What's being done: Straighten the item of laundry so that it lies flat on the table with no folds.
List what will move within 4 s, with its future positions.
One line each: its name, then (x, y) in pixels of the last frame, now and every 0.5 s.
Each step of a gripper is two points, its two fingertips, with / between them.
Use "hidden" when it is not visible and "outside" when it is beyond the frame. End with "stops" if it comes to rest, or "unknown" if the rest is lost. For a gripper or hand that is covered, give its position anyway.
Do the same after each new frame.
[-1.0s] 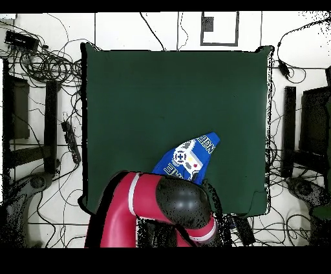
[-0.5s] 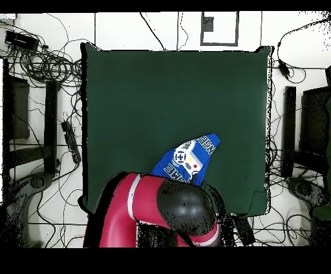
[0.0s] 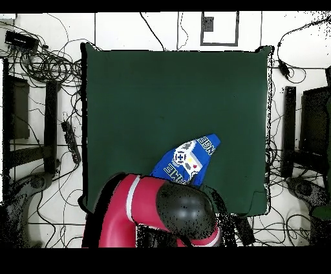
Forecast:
blue printed T-shirt: (182, 170) (182, 170) (182, 170) (178, 177) (160, 192) (150, 199) (151, 198) (153, 198) (158, 202)
gripper: (194, 179)/(201, 185) (197, 183)/(197, 183) (197, 184)/(197, 184) (202, 189)/(202, 189) (158, 205)/(158, 205) (147, 226)/(147, 226) (167, 207)/(167, 207) (169, 205)/(169, 205) (185, 212)/(185, 212)

